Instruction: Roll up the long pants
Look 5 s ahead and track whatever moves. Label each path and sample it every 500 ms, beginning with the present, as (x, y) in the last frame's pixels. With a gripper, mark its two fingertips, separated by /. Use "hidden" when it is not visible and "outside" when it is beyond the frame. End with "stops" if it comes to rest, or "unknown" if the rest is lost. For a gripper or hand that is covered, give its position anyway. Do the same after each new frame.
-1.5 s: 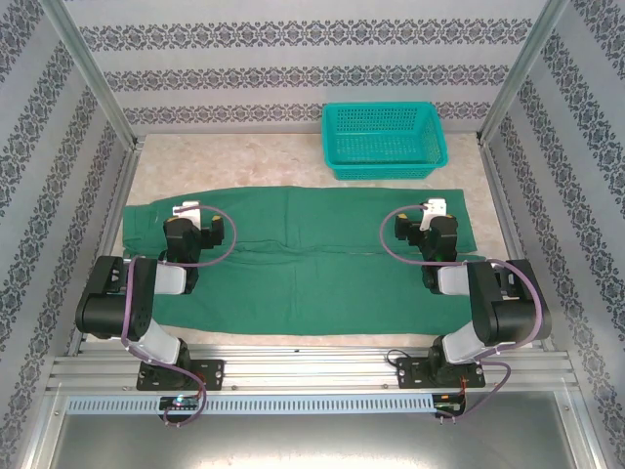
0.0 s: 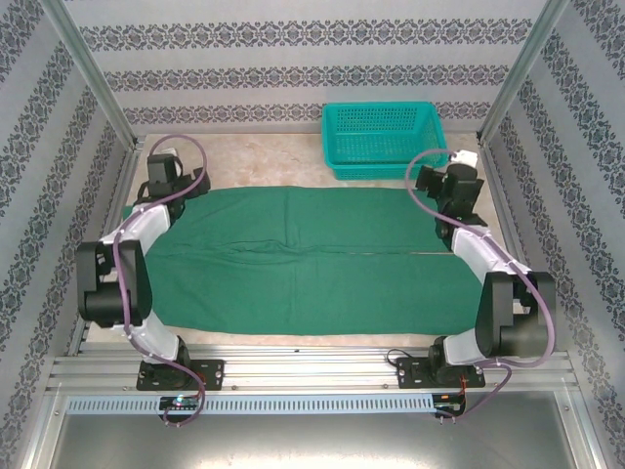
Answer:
robot's left gripper: (167, 184)/(199, 176) (119, 200)/(148, 183) (118, 229)/(140, 208) (120, 224)/(140, 204) (139, 211)/(143, 207) (140, 211)/(145, 206) (142, 211)/(148, 206) (151, 204)/(151, 204) (143, 187)/(143, 187) (132, 178)/(132, 178) (115, 184)/(115, 184)
robot's right gripper: (431, 170)/(465, 179) (464, 176)/(494, 193) (465, 180)/(493, 200) (462, 181)/(491, 201) (456, 174)/(482, 191) (464, 178)/(480, 194) (453, 188)/(455, 191) (461, 205)/(462, 205) (485, 196)/(485, 197) (486, 162)/(486, 162) (497, 153)/(498, 154)

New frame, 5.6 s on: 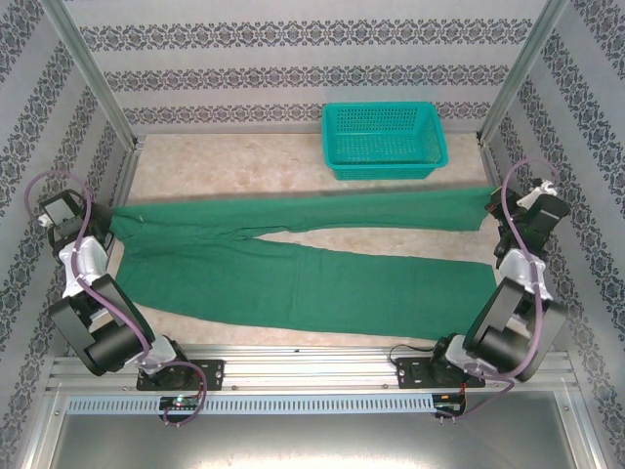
green long pants: (303, 266) (308, 275) (311, 283) (309, 287) (309, 288) (309, 288) (308, 284) (307, 271) (307, 263) stops
robot's left gripper: (99, 215)/(99, 215) (102, 235)/(102, 234) (109, 267)/(109, 267) (97, 301)/(97, 265) (150, 229)/(150, 229) (230, 249)/(231, 249) (242, 253)/(243, 253) (243, 225)/(243, 225) (203, 237)/(216, 231) (171, 266)/(181, 256) (160, 255)/(173, 240)
robot's right gripper: (502, 189)/(502, 190) (517, 213)/(518, 214) (520, 267)/(520, 267) (516, 277)/(512, 312) (434, 207)/(440, 211) (386, 250)/(387, 250) (383, 255)/(383, 255) (382, 218)/(382, 218) (396, 224)/(397, 224) (386, 260)/(387, 260) (387, 268)/(388, 268)

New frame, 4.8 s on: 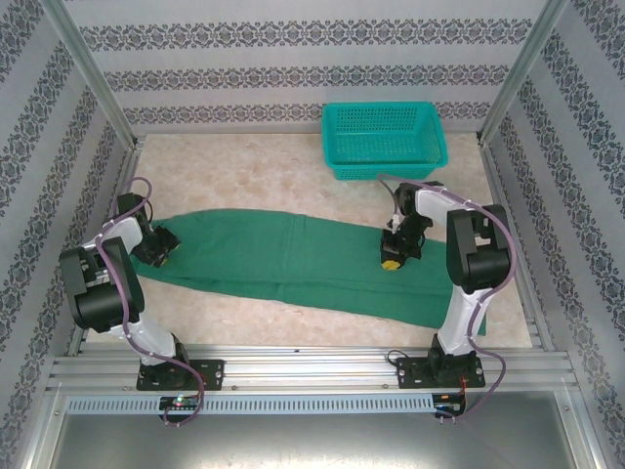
green long pants: (309, 263) (311, 258) (312, 249) stops
robot's left gripper: (166, 257)/(175, 248) (156, 248)/(169, 233) (159, 251)/(173, 237) (172, 249)/(186, 236) (174, 250)/(189, 237) (173, 251)/(196, 230) (174, 251)/(197, 229) (172, 251)/(196, 229) (162, 246)/(188, 225) (158, 249)/(184, 227) (160, 284)/(185, 260)
robot's right gripper: (386, 268)/(386, 268) (390, 257)/(391, 258) (413, 230)/(427, 232) (452, 244)/(471, 263) (454, 239)/(462, 250) (450, 241)/(464, 258) (449, 250)/(459, 262) (465, 239)/(466, 240) (471, 250)/(472, 250) (469, 252)/(480, 267) (471, 237)/(480, 250)

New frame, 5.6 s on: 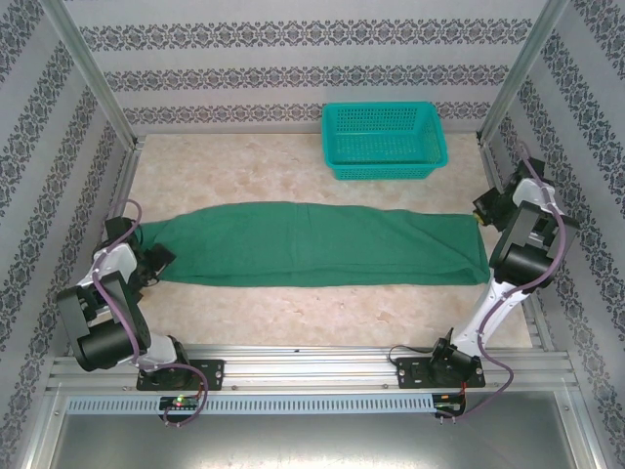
robot's left gripper: (144, 290)/(168, 264) (141, 292)/(162, 264) (146, 280)/(168, 253) (152, 257)/(175, 232) (153, 256)/(169, 237) (145, 251)/(145, 251) (130, 268)/(143, 247) (108, 233)/(125, 206) (124, 243)/(140, 223) (131, 227)/(132, 227) (127, 225)/(127, 224)
robot's right gripper: (478, 218)/(478, 218) (485, 207)/(491, 215) (483, 252)/(490, 264) (477, 254)/(487, 273) (484, 265)/(485, 266) (492, 266)/(492, 267) (487, 263)/(493, 273) (466, 253)/(475, 266) (457, 251)/(466, 263) (459, 253)/(459, 254) (474, 238)/(479, 245)

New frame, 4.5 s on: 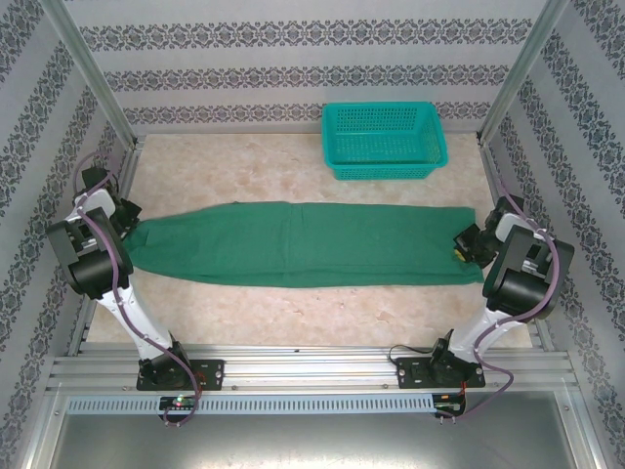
green long pants: (304, 245) (302, 245) (300, 244) (300, 243) (308, 241) (316, 238) stops
robot's left gripper: (131, 227)/(132, 227) (127, 225)/(127, 224) (124, 224)/(125, 224) (127, 225)/(128, 224) (129, 227)/(129, 226) (150, 224)/(151, 222) (130, 241)/(153, 216) (143, 270)/(165, 244) (149, 279)/(171, 252) (158, 267)/(158, 267) (138, 227)/(138, 226)
robot's right gripper: (459, 253)/(459, 254) (474, 238)/(479, 245) (465, 260)/(474, 271) (462, 274)/(471, 285) (475, 281)/(476, 281) (499, 271)/(500, 272) (488, 269)/(495, 278) (477, 261)/(484, 270) (475, 260)/(481, 268) (475, 256)/(481, 265) (474, 253)/(479, 261)

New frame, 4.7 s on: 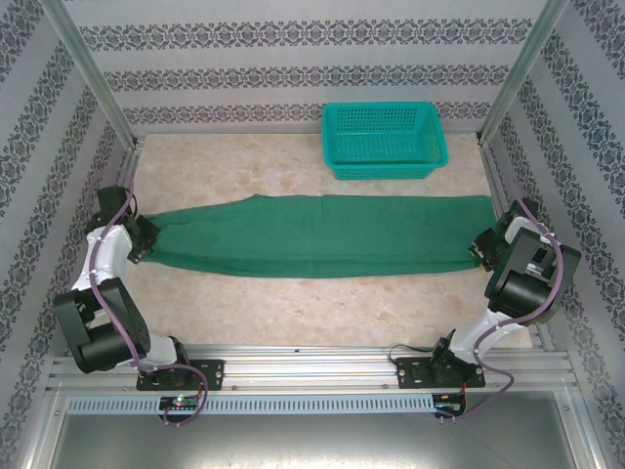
green long pants: (316, 235) (314, 235) (312, 235) (308, 234) (296, 231) (283, 229) (257, 232) (248, 238) stops
robot's left gripper: (148, 243)/(148, 243) (143, 266)/(149, 260) (121, 247)/(143, 219) (143, 241)/(163, 219) (160, 236)/(180, 217) (170, 233)/(190, 216) (175, 233)/(195, 216) (187, 231)/(207, 213) (201, 244)/(223, 229) (199, 239)/(222, 225) (224, 247)/(243, 235)
robot's right gripper: (475, 255)/(480, 263) (474, 253)/(479, 261) (474, 257)/(481, 267) (474, 260)/(481, 272) (468, 242)/(469, 242) (390, 178)/(390, 178) (257, 197)/(257, 197) (252, 213)/(281, 216) (275, 212)/(303, 219) (277, 218)/(304, 225) (283, 222)/(309, 229)

